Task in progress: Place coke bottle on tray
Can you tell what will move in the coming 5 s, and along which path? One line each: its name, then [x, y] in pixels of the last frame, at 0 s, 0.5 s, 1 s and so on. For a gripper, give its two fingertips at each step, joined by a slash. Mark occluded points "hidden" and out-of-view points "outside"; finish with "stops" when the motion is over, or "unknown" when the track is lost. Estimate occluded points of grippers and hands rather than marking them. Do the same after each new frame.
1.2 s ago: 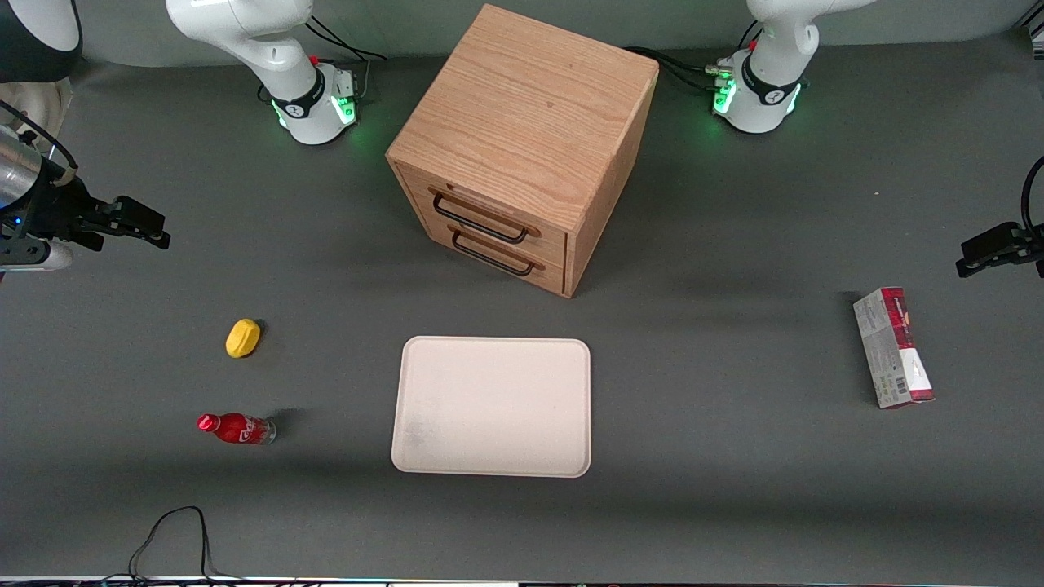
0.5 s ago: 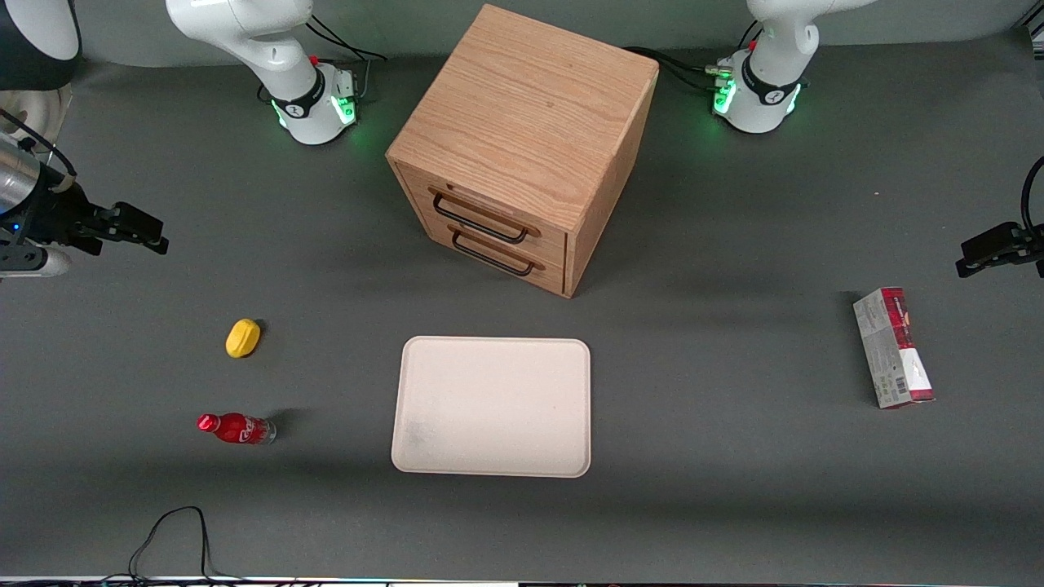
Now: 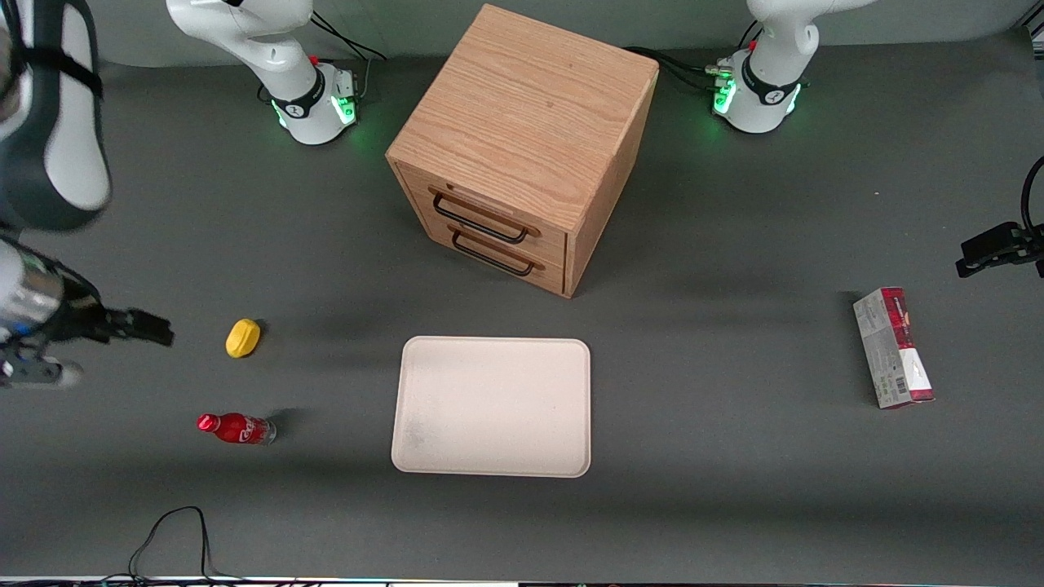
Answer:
red coke bottle: [240, 429] [240, 429] [240, 429] [240, 429] [224, 424] [207, 414] [295, 390] [368, 420] [398, 432] [413, 437] [413, 437]
gripper: [113, 339]/[170, 342] [152, 415]/[203, 417] [186, 431]/[234, 433] [200, 431]/[232, 432] [212, 423]/[228, 423] [150, 413]/[168, 414] [249, 384]/[268, 388] [334, 417]/[351, 422] [379, 427]/[395, 430] [381, 433]/[403, 437] [365, 435]/[413, 444]

